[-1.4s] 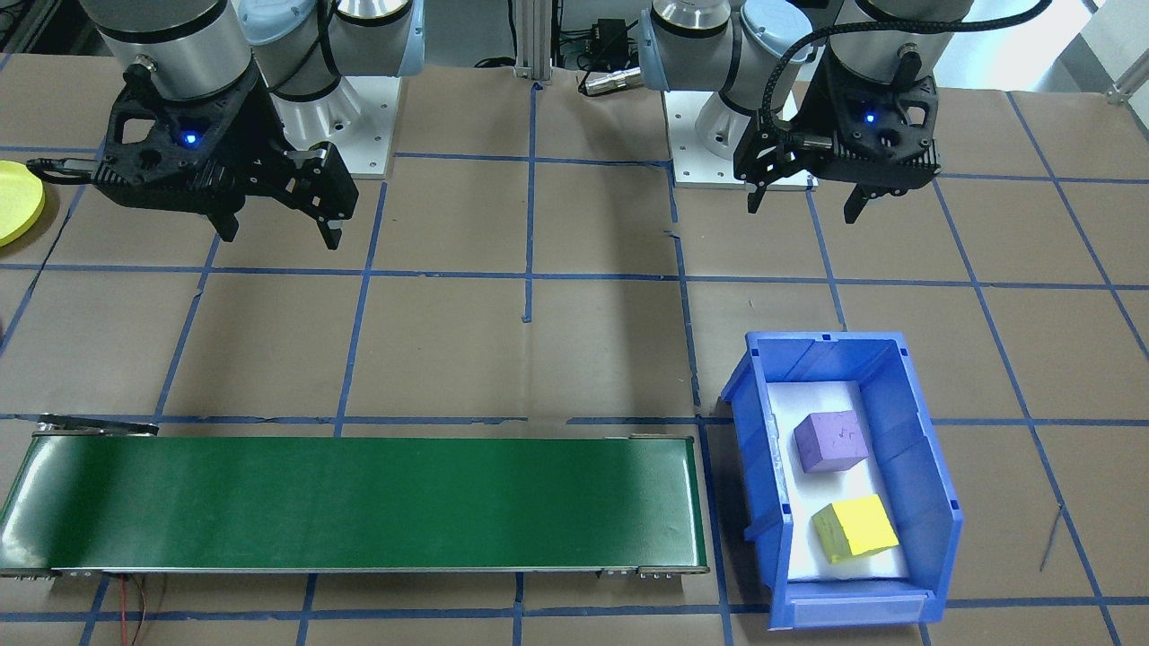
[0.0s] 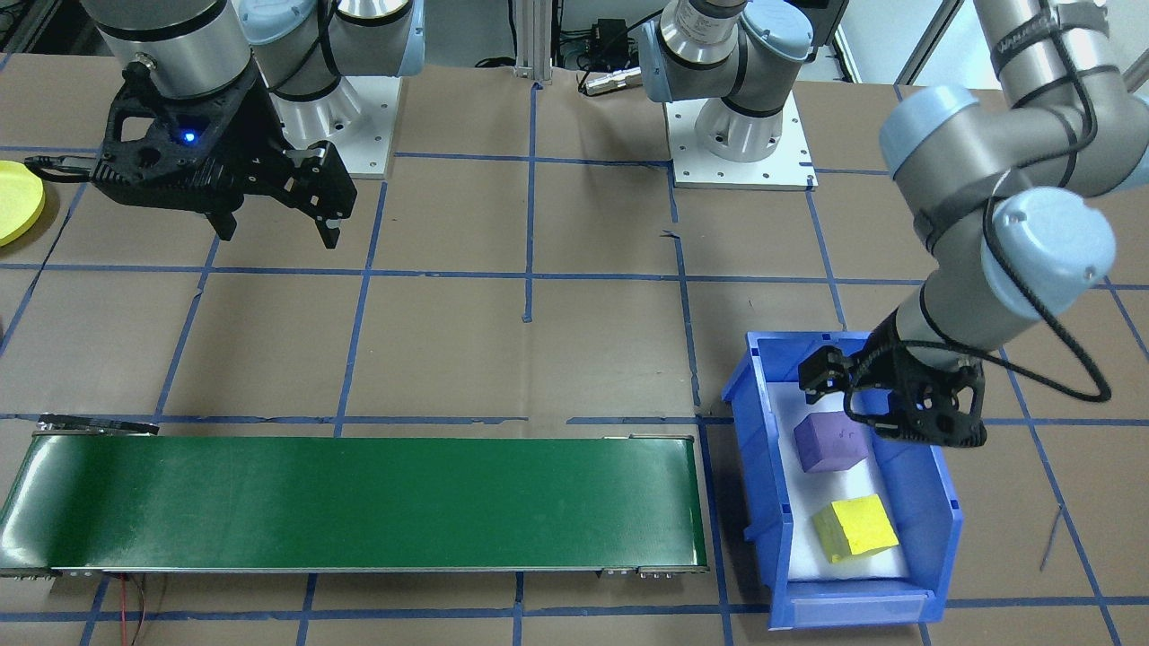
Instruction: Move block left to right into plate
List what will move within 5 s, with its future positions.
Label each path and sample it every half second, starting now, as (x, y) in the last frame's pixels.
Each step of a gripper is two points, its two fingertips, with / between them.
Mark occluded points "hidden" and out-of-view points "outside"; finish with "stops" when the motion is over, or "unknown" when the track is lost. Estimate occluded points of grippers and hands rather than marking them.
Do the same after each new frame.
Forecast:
purple block: (829, 441) (829, 441) (829, 441) (824, 442) (775, 445) (725, 448) (680, 456) (650, 482) (625, 494) (598, 492) (572, 488)
left gripper: (226, 239)/(332, 248) (227, 240)/(332, 248) (227, 241)/(332, 249) (228, 242)/(332, 249) (228, 242)/(332, 249) (228, 241)/(332, 248) (228, 240)/(332, 248) (227, 241)/(332, 248) (233, 244)/(335, 251) (199, 248)/(297, 261) (162, 253)/(256, 272)
right gripper: (806, 393)/(865, 418) (805, 408)/(860, 432) (804, 423)/(854, 447) (797, 436)/(844, 459) (750, 436)/(794, 459) (702, 436)/(744, 459) (658, 443)/(699, 466) (625, 471)/(670, 492) (600, 475)/(655, 500) (690, 483)/(753, 507) (791, 491)/(862, 514)

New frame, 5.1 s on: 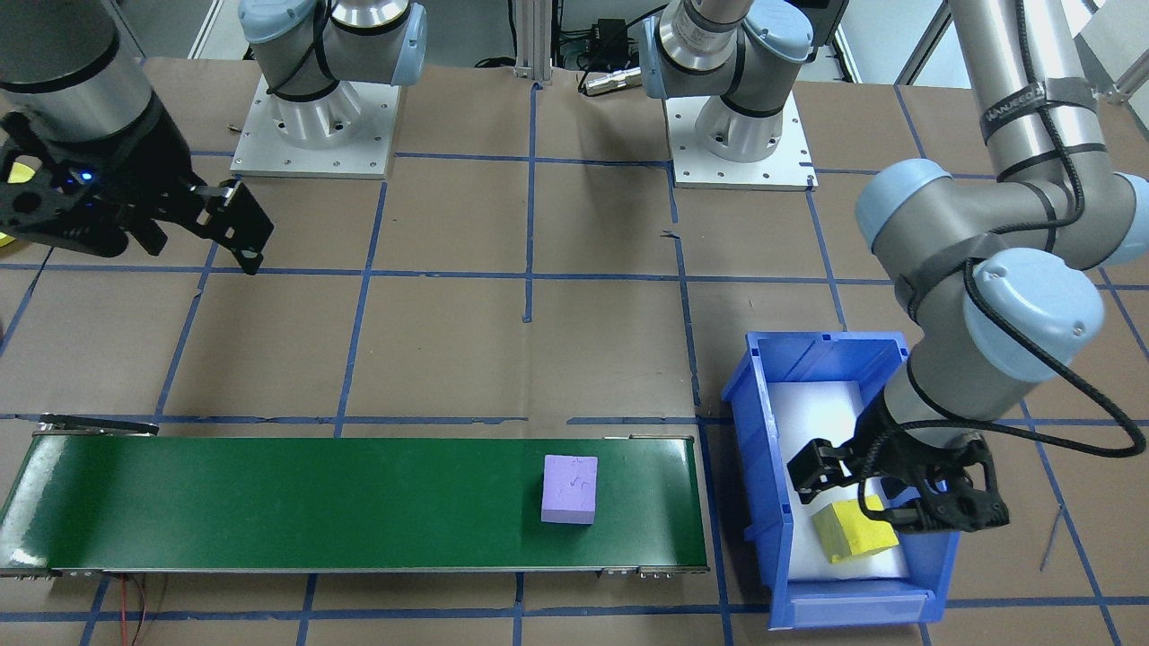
purple block: (569, 488) (539, 489) (510, 489) (480, 490) (451, 490) (423, 490) (395, 490) (367, 490) (339, 490) (311, 490) (284, 490)
yellow block: (855, 529) (857, 530) (859, 531) (867, 518) (857, 493) (767, 491) (677, 488) (657, 489) (642, 491) (627, 492) (601, 490)
left gripper: (158, 253)/(251, 273) (97, 270)/(164, 287) (36, 286)/(77, 302) (0, 332)/(29, 337) (17, 400)/(51, 387) (83, 404)/(112, 387) (149, 409)/(172, 386) (141, 440)/(162, 414) (130, 473)/(148, 444) (120, 504)/(137, 472) (155, 506)/(173, 476)
right gripper: (801, 492)/(873, 515) (811, 508)/(880, 523) (821, 525)/(888, 532) (837, 520)/(899, 523) (831, 490)/(888, 498) (737, 482)/(791, 495) (643, 474)/(695, 492) (626, 471)/(678, 492) (613, 469)/(666, 492) (605, 462)/(659, 486) (661, 374)/(730, 393)

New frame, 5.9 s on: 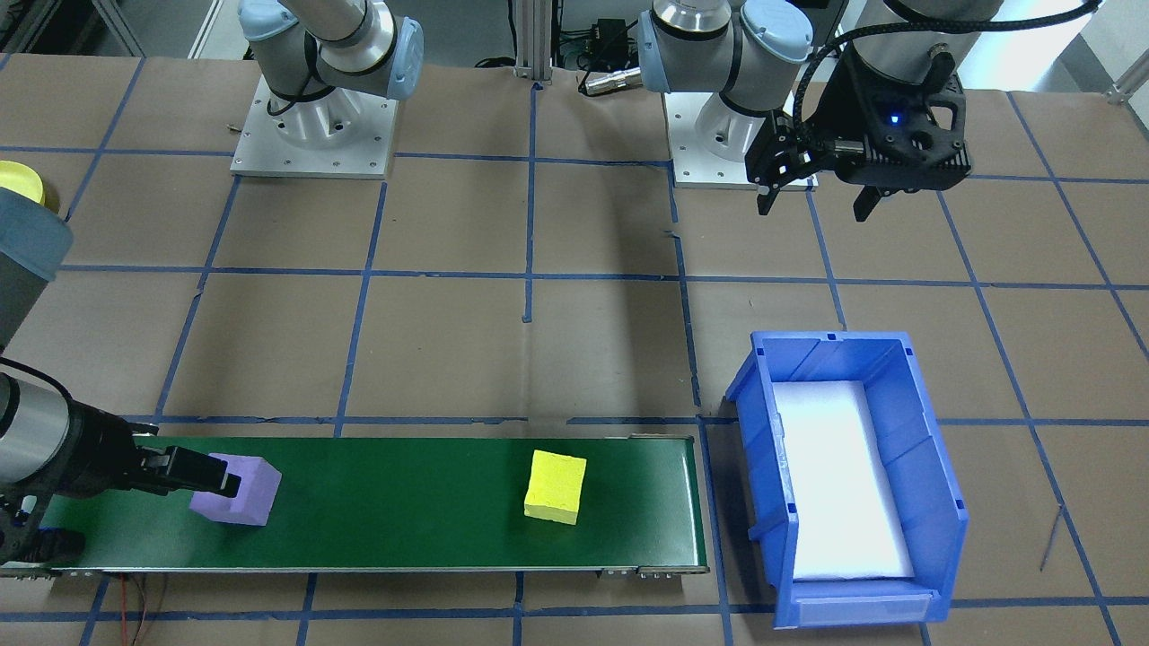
purple block: (235, 490) (212, 491) (164, 478) (96, 455) (29, 431) hidden hidden hidden hidden hidden hidden
yellow block: (555, 486) (527, 486) (500, 486) (472, 486) (444, 486) (416, 486) (388, 486) (360, 486) (332, 488) (305, 487) (277, 487)
left gripper: (219, 510)/(239, 483) (222, 510)/(244, 483) (180, 496)/(203, 470) (104, 473)/(127, 447) (28, 449)/(50, 424) outside outside outside outside outside outside

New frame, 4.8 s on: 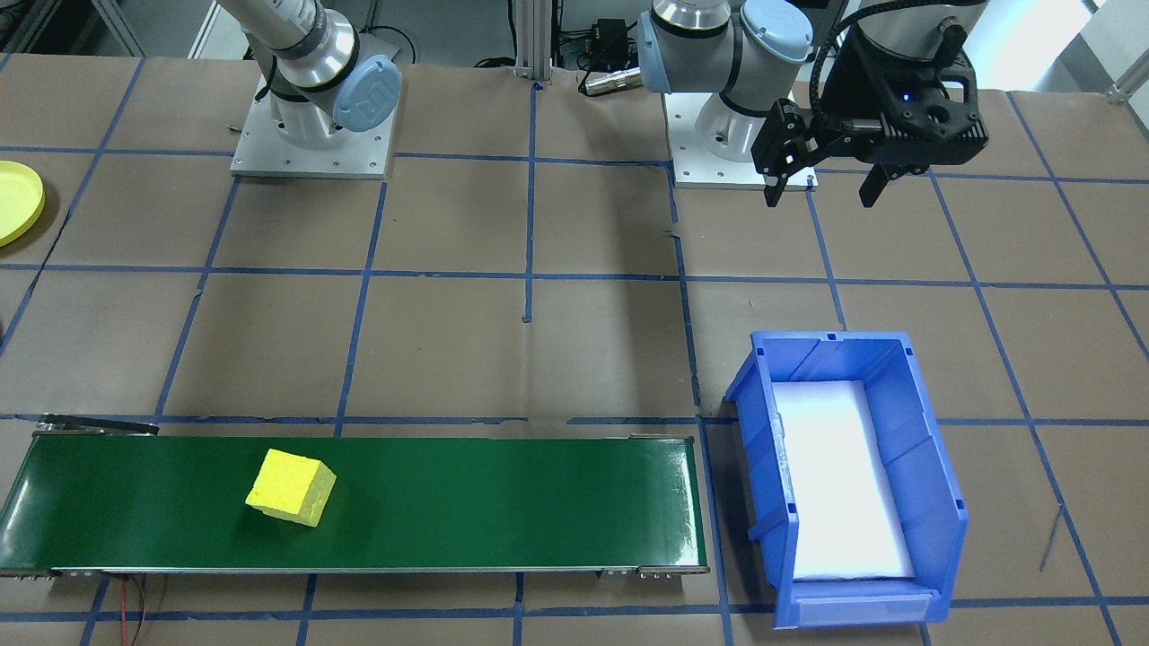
yellow block: (291, 486) (261, 487) (231, 488) (202, 488) (183, 487) (164, 486) (127, 463) (86, 434) (54, 411) hidden hidden
left gripper: outside outside outside (159, 508)/(180, 479) (165, 510)/(187, 483) (171, 511)/(194, 486) (141, 485)/(165, 460) (102, 453)/(127, 428) (72, 427)/(97, 402) outside outside

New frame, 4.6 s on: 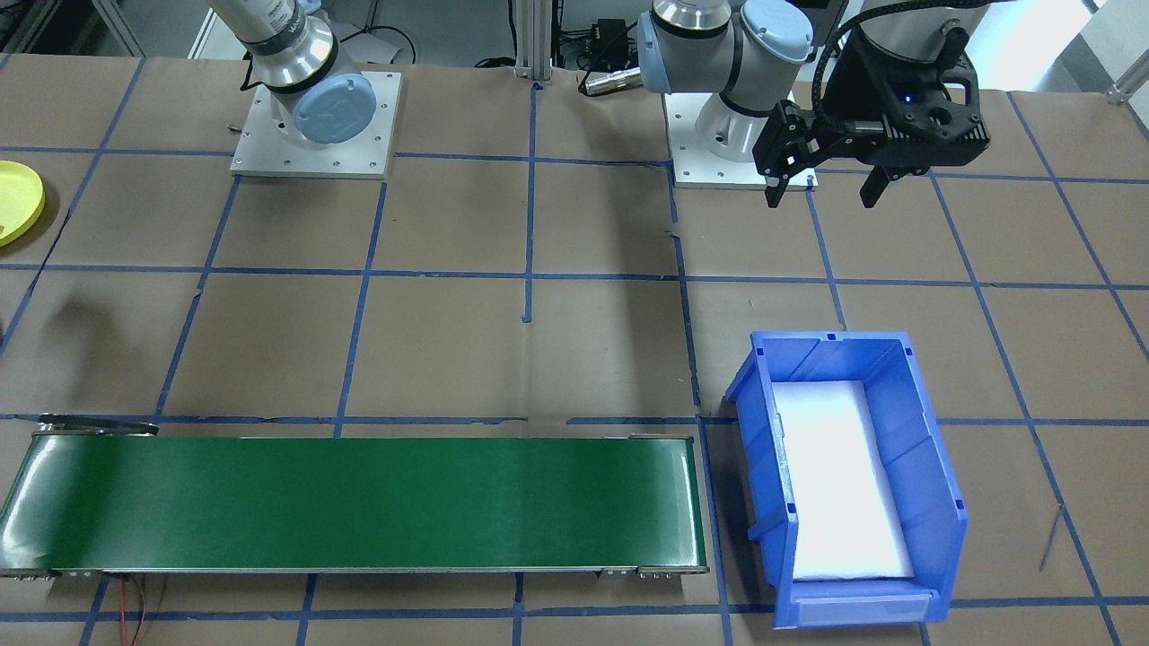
left gripper: outside outside outside outside outside outside outside outside (116, 280)/(248, 235) (162, 231)/(286, 216) (192, 205)/(308, 201)

